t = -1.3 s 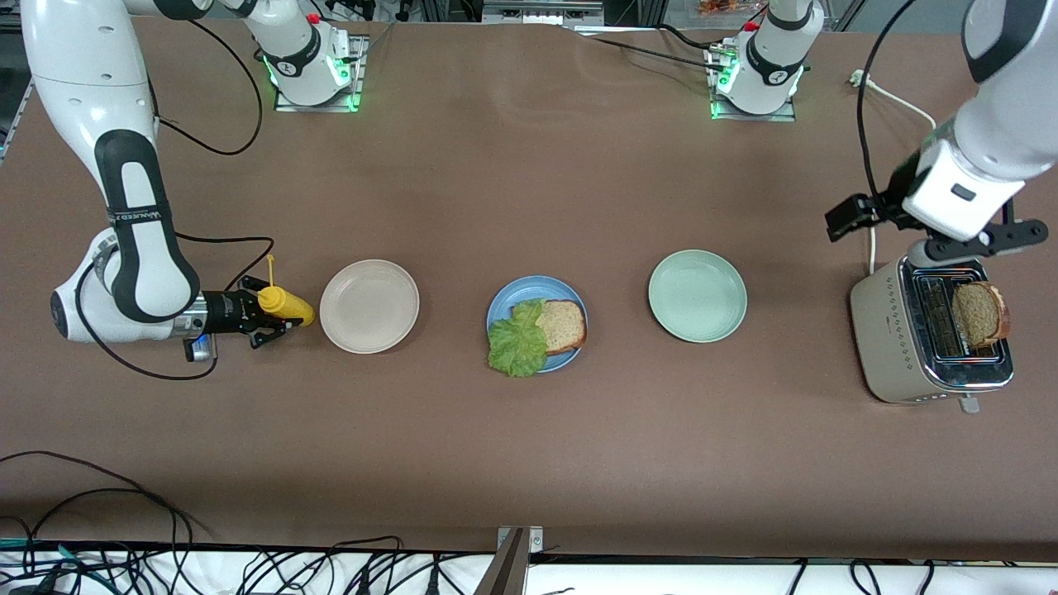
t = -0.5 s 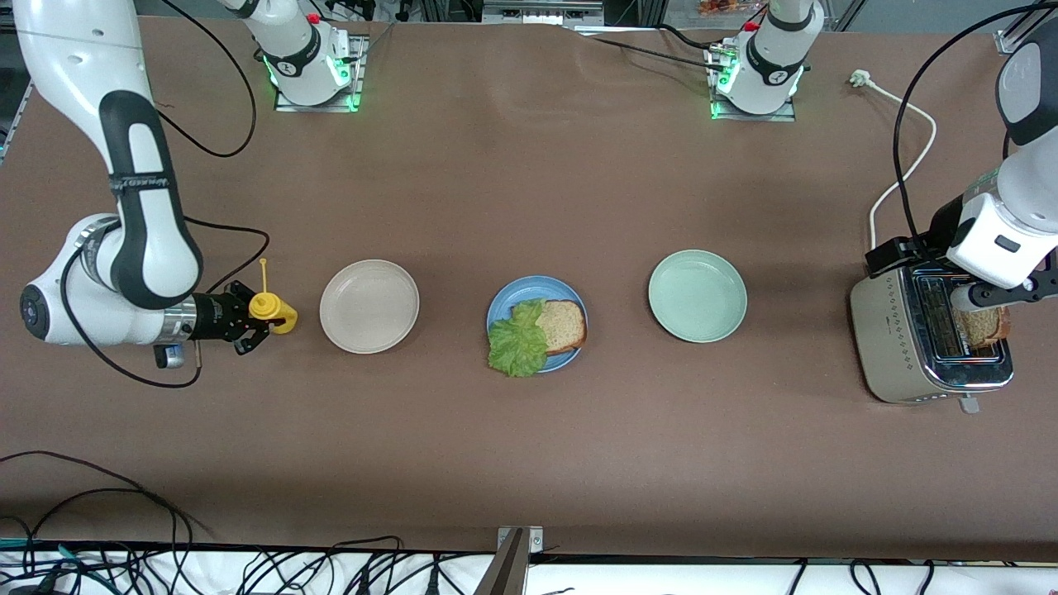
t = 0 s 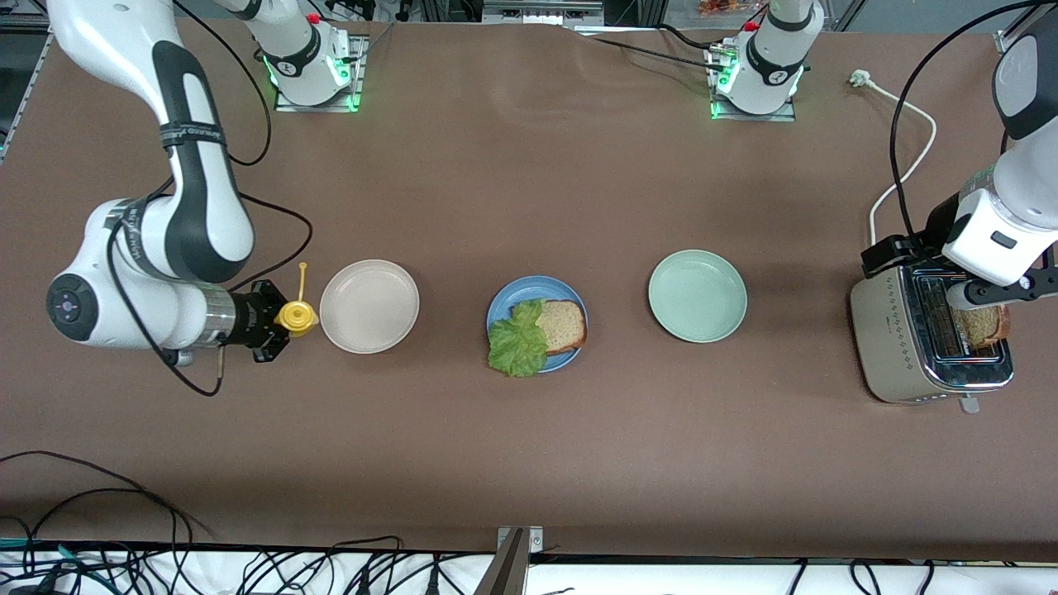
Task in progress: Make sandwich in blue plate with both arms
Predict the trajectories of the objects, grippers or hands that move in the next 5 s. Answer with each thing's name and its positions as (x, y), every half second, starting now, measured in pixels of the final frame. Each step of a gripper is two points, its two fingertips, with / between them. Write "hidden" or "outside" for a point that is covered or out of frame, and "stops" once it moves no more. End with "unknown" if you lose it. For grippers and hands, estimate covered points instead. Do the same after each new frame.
yellow mustard bottle: (298, 316) (360, 308) (423, 299) (473, 294) (455, 307) (446, 320) (440, 330) (431, 339) (430, 340) (409, 349) (359, 360)
robot's left gripper: (868, 270)/(930, 259) (867, 270)/(930, 260) (858, 269)/(920, 260) (843, 266)/(906, 259) (836, 261)/(899, 256) (832, 259)/(896, 255) (841, 241)/(909, 240) (851, 240)/(919, 240) (872, 243)/(941, 244) stops
robot's right gripper: (298, 321)/(298, 326) (365, 311)/(364, 316) (442, 301)/(441, 305) (468, 294)/(468, 298) (446, 309)/(446, 313) (437, 321)/(437, 324) (430, 332)/(430, 335) (416, 343)/(416, 346) (418, 343)/(419, 346) (398, 352)/(399, 355) (348, 364)/(348, 368)

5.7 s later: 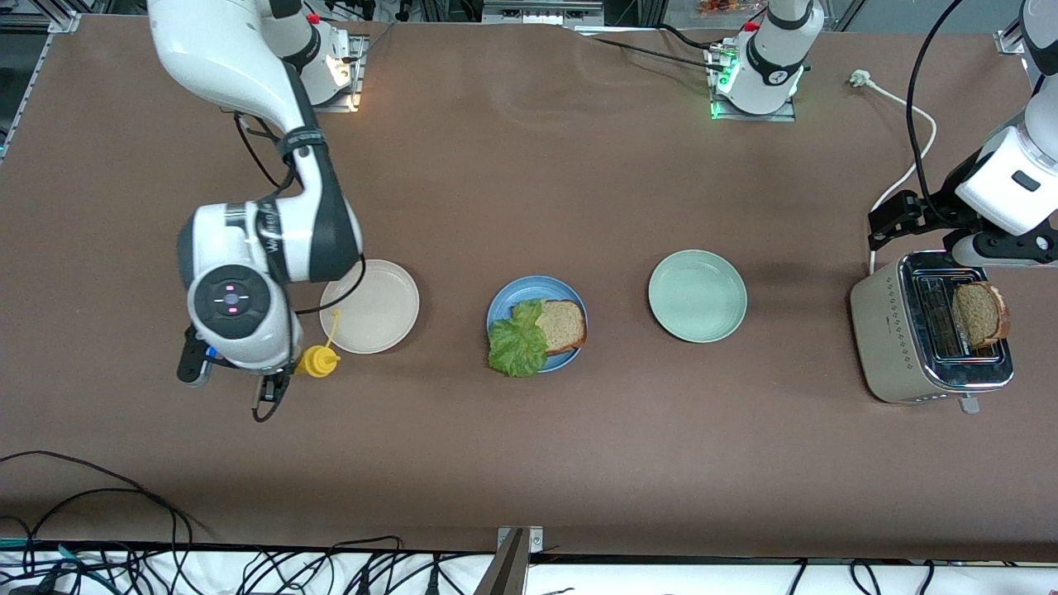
yellow mustard bottle: (316, 360) (285, 329) (279, 319) (281, 309) (281, 299) (282, 289) (283, 288) (278, 286) stops
robot's left gripper: (874, 243)/(943, 245) (878, 243)/(946, 245) (900, 259)/(966, 257) (947, 287)/(1011, 279) (986, 303)/(1048, 298) (998, 309)/outside (1005, 315)/outside (992, 323)/(1049, 316) (978, 329)/(1033, 322) (967, 330)/(1014, 325) (982, 328)/(991, 327)
robot's right gripper: (287, 365)/(286, 370) (270, 338)/(269, 343) (276, 326)/(276, 330) (283, 316)/(283, 320) (286, 303)/(286, 307) (291, 291)/(292, 295) (293, 290)/(294, 298) (288, 279)/(293, 315) (279, 277)/(283, 318) stops

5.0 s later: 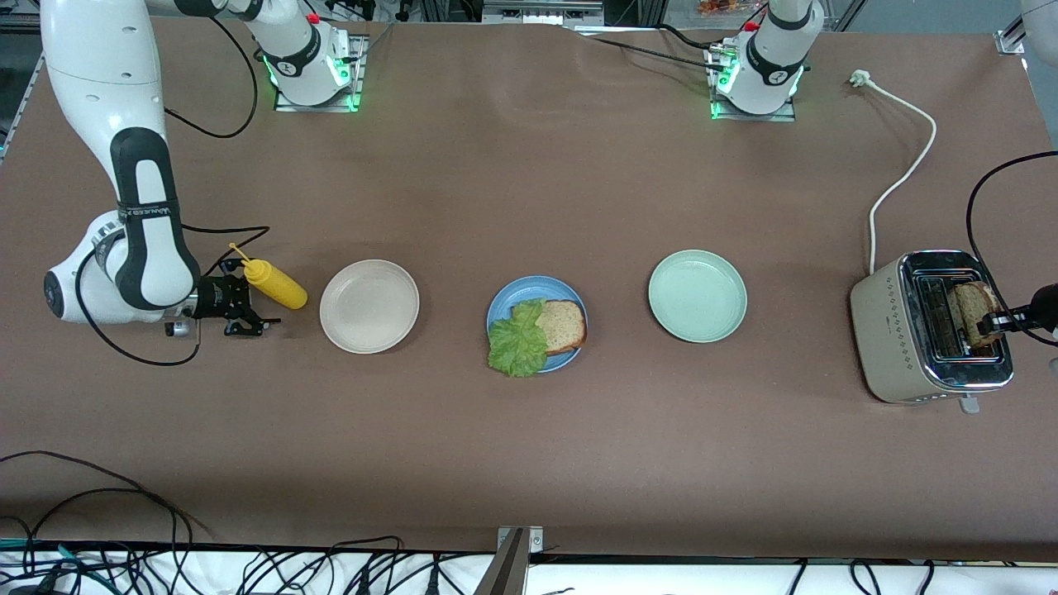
toasted bread slice: (977, 314) (983, 316) (994, 314) (1006, 308) (927, 316) (813, 311) (728, 306) (642, 309) (580, 317) (542, 322) (529, 321)
robot's left gripper: (982, 328)/(992, 327) (995, 330)/(1004, 329) (1019, 324)/(1025, 324) (1035, 312)/(1042, 311) (952, 322)/(958, 323) (824, 316)/(830, 317) (743, 311)/(748, 312) (642, 317)/(647, 317) (579, 320)/(584, 320) (539, 328)/(543, 327) (531, 325)/(536, 325)
robot's right gripper: (273, 277)/(277, 319) (274, 277)/(277, 319) (272, 280)/(274, 322) (271, 282)/(273, 325) (271, 281)/(274, 324) (266, 279)/(270, 321) (272, 280)/(276, 322) (270, 283)/(274, 324) (272, 288)/(273, 330) (268, 284)/(271, 325) (251, 270)/(256, 311)

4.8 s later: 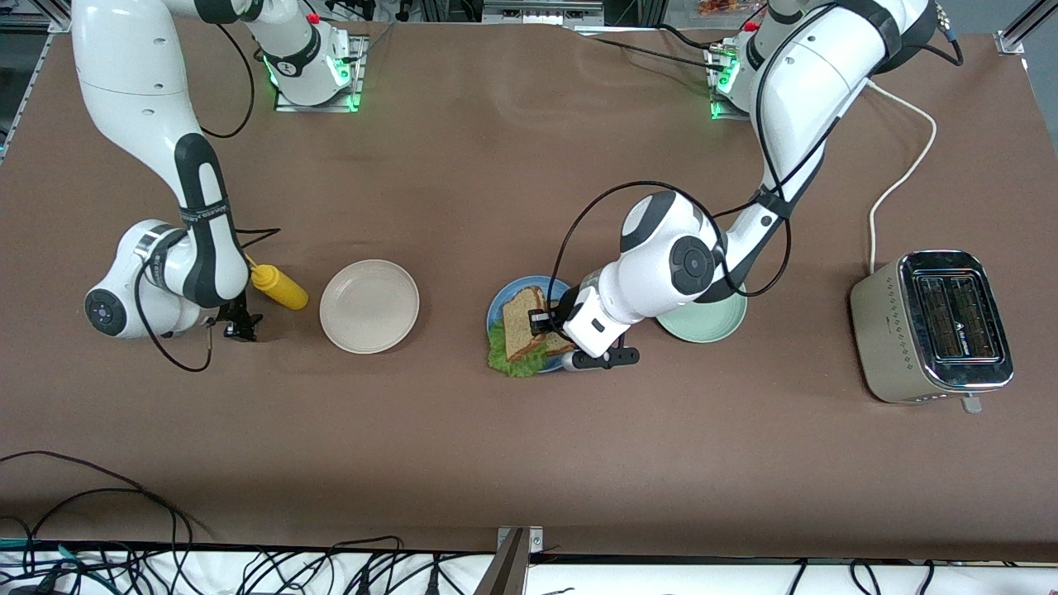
robot's left gripper: (533, 328)/(538, 328) (534, 320)/(540, 319) (539, 315)/(576, 315) (577, 316)/(625, 315) (643, 308)/(696, 304) (738, 286)/(798, 290) (809, 272)/(874, 279) (870, 252)/(938, 255) (892, 225)/(960, 233) (897, 201)/(966, 210) (895, 195)/(963, 204)
robot's right gripper: (259, 277)/(262, 318) (245, 266)/(250, 307) (234, 257)/(240, 298) (208, 245)/(216, 288) (164, 252)/(166, 300) (130, 249)/(128, 301) (62, 236)/(60, 291) (68, 227)/(89, 274) (99, 193)/(146, 223) (65, 136)/(127, 150) (57, 112)/(123, 123)

